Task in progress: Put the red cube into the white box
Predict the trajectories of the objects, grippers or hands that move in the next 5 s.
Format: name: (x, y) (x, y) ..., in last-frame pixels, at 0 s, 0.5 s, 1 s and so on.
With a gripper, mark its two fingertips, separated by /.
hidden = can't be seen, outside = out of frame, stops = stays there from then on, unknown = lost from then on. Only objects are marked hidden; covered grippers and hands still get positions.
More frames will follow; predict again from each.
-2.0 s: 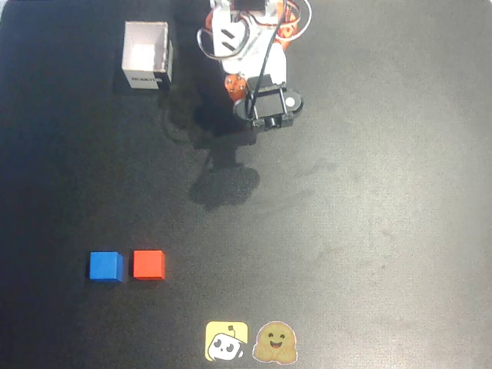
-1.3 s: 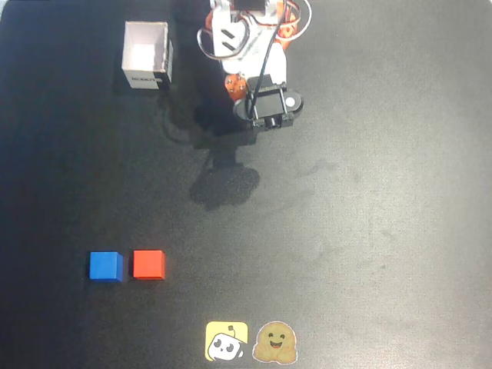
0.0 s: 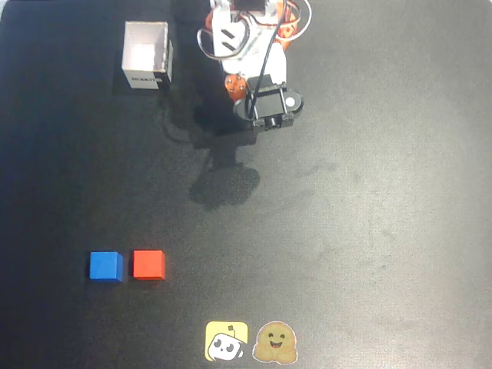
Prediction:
gripper: (258, 128)/(258, 128) (257, 128)/(257, 128) (254, 145)/(253, 145) (221, 181)/(220, 181) (165, 216)/(162, 216) (164, 229)/(158, 228) (159, 235)/(151, 233) (156, 250)/(145, 248) (158, 264)/(141, 259) (151, 267)/(124, 259) (164, 272)/(137, 266)

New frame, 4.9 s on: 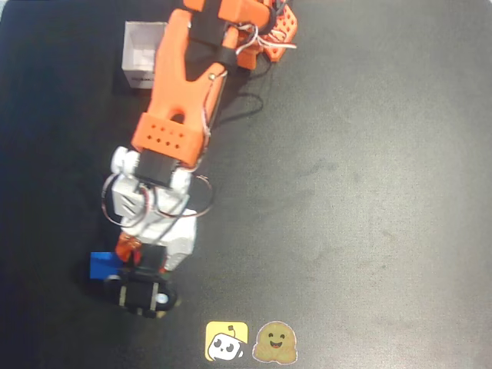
red cube: (149, 265) (149, 265) (149, 265) (149, 265) (149, 265) (140, 255) (118, 230) (105, 194) (106, 140) (105, 90) (108, 66)
gripper: (162, 272)/(135, 265) (166, 272)/(137, 269) (172, 275)/(143, 274) (172, 276)/(143, 274) (167, 275)/(148, 273) (163, 272)/(146, 270) (145, 252)/(128, 249) (113, 207)/(96, 203) (120, 152)/(103, 146) (116, 102)/(101, 94) (120, 83)/(105, 74)

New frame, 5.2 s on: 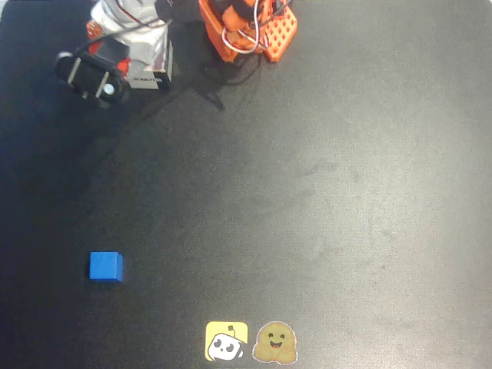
red cube: (111, 60) (128, 45) (136, 36) (143, 26) (149, 22) (149, 34) (149, 47) (149, 52) stops
gripper: (124, 81)/(109, 72) (140, 67)/(126, 57) (146, 50)/(133, 39) (152, 50)/(140, 39) (152, 51)/(138, 38) (146, 50)/(130, 35) (139, 46)/(139, 46) (137, 88)/(137, 87) (221, 139)/(220, 139) (248, 128)/(248, 128) (253, 127)/(252, 127)

